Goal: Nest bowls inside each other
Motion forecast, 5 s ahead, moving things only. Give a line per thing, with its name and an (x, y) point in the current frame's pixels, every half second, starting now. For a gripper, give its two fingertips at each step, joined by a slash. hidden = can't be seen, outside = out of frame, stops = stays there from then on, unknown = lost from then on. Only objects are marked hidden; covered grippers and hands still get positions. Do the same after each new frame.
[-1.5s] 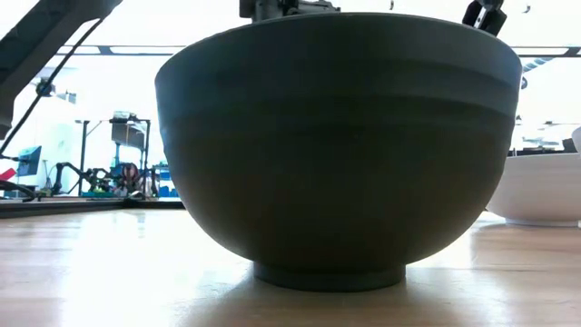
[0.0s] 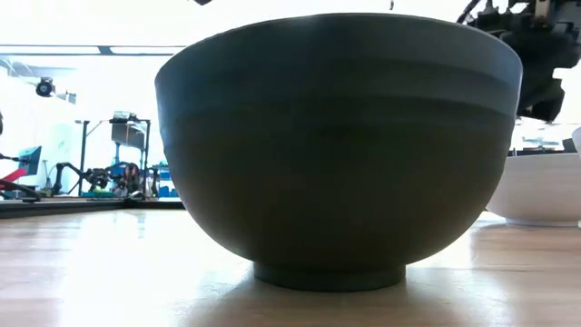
white bowl: (544, 188) (543, 188) (542, 187) (516, 146) (385, 30) (342, 21) (329, 32) (320, 42) hidden hidden hidden
robot's left gripper: outside (206, 5)/outside (205, 1)/outside outside outside (170, 7)/outside (157, 13)/outside (153, 9)/outside (154, 11)/outside (159, 18)/outside (161, 16)/outside
robot's right gripper: (476, 120)/(476, 127) (476, 149)/(478, 152) (504, 185)/(507, 186) (485, 141)/(485, 141) outside outside (320, 21)/(320, 21) (310, 46)/(310, 46) (306, 64)/(306, 64) (317, 89)/(317, 89) (312, 62)/(309, 68)

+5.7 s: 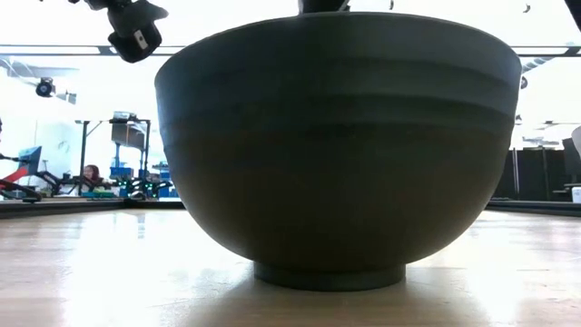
white bowl: hidden hidden hidden hidden (27, 65) (306, 14) (320, 33) (316, 49) hidden hidden hidden
robot's left gripper: (164, 13)/outside outside (11, 82)/outside outside (5, 129)/(5, 129) (269, 15)/(269, 15) (285, 72)/(285, 72) (268, 109)/(268, 109) (271, 105)/(278, 97) (270, 82)/(277, 70) (264, 92)/(264, 92)
robot's right gripper: (287, 63)/(287, 63) (324, 18)/(324, 18) (416, 45)/(416, 45) (446, 60)/(446, 60) (451, 51)/(451, 51) (440, 63)/(440, 63) (439, 57)/(439, 57) (439, 57)/(439, 57) (438, 56)/(438, 56) (433, 44)/(433, 44) (432, 40)/(432, 40)

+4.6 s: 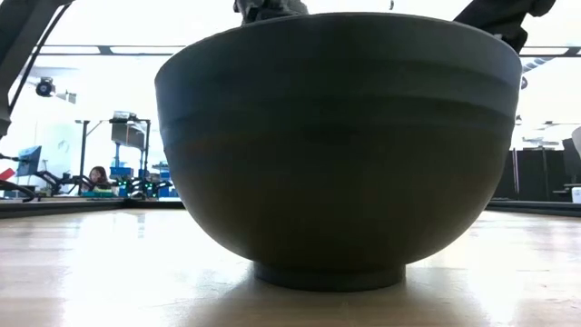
white bowl: (578, 144) (578, 144) (578, 144) (567, 99) (553, 44) (474, 30) (351, 44) hidden hidden hidden hidden
robot's left gripper: (274, 75)/(277, 68) (265, 91)/(265, 91) (238, 32)/(238, 32) (141, 42)/(141, 42) (89, 85)/(89, 85) (107, 73)/(107, 73) (99, 82)/(99, 82) (87, 83)/(87, 83) (87, 77)/(87, 77) (85, 83)/(85, 83) (95, 79)/(95, 79)
robot's right gripper: (432, 42)/(432, 42) (431, 37)/(431, 37) (502, 42)/(498, 50) outside/(533, 146) (579, 178)/(578, 178) outside (316, 74)/(316, 74) (316, 102)/(316, 103) (318, 77)/(326, 85) outside/(367, 12) (382, 58)/(403, 85)

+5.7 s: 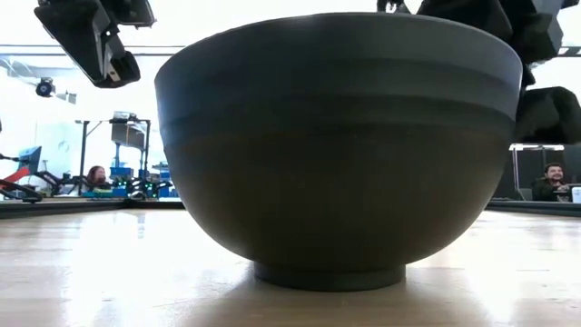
black bowl: (338, 147) (327, 90) (317, 34) (310, 22) (306, 46) (304, 57) stops
robot's left gripper: (95, 75)/(95, 75) (97, 74)/(97, 74) (99, 72)/(99, 72) (113, 63)/(113, 63) (113, 64)/(113, 64) (113, 64)/(113, 64) (114, 66)/(114, 66) (122, 62)/(122, 62) (127, 58)/(127, 58) (167, 24)/(167, 24) (166, 26)/(166, 26)
robot's right gripper: (373, 158)/(407, 188) (353, 114)/(353, 115) (303, 13)/(303, 13) (324, 60)/(324, 60) (320, 86)/(321, 87) (313, 66)/(318, 72) (309, 37)/(310, 38) (321, 70)/(321, 70) (316, 59)/(316, 59) (259, 51)/(259, 51) (259, 70)/(259, 70)

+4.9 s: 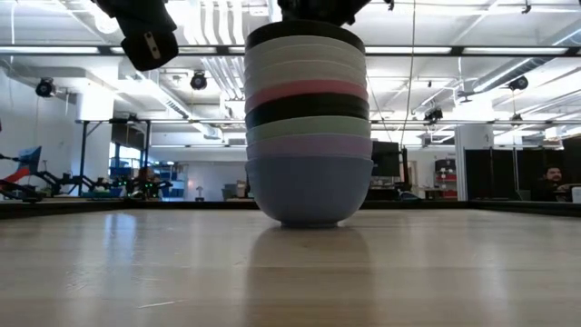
robot's left gripper: (166, 26)/(166, 26) (171, 10)/(171, 10) outside outside outside (146, 83)/(146, 83) (142, 112)/(142, 112) (142, 119)/(142, 119) stops
robot's right gripper: (258, 68)/(258, 68) (266, 22)/(266, 22) outside outside outside (443, 57)/(443, 57) (437, 96)/(437, 96) stops

